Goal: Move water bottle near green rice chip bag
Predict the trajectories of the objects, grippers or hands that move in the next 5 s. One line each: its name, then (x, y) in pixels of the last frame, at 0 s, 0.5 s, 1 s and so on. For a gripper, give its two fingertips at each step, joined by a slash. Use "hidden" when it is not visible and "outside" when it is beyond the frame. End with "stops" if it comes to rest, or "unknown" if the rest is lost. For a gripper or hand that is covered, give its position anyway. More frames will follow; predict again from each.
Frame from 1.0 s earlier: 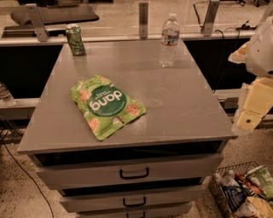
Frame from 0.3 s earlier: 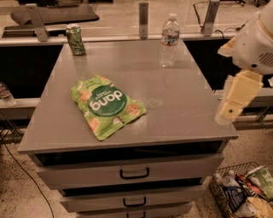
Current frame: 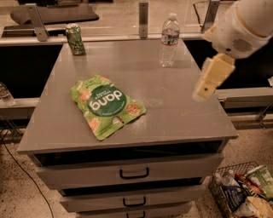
robot gripper: (197, 98)/(196, 88) (187, 77)/(187, 68) (188, 77)/(189, 68) (193, 76)/(194, 69) (199, 75)/(200, 69) (197, 73)/(199, 67) (183, 66)/(187, 58) (168, 62)/(181, 42) (159, 59)/(174, 34) (157, 51)/(168, 33) (164, 43)/(170, 32)

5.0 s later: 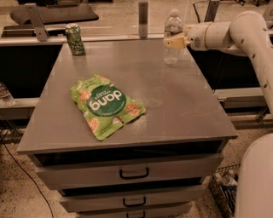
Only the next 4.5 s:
clear plastic water bottle: (173, 37) (174, 34) (170, 35) (150, 48) (128, 59) (115, 67) (112, 70) (110, 72) (109, 74) (112, 74)
green rice chip bag: (106, 106) (106, 106) (106, 106) (106, 106) (101, 109) (92, 114) (88, 116) stops
robot gripper: (164, 43)/(170, 32) (166, 39)/(171, 29) (162, 40)/(168, 30) (142, 53)/(149, 41) (121, 64)/(127, 51) (107, 72)/(114, 58) (104, 76)/(110, 60) (104, 82)/(110, 58) (110, 92)/(115, 51) (115, 86)/(121, 45)

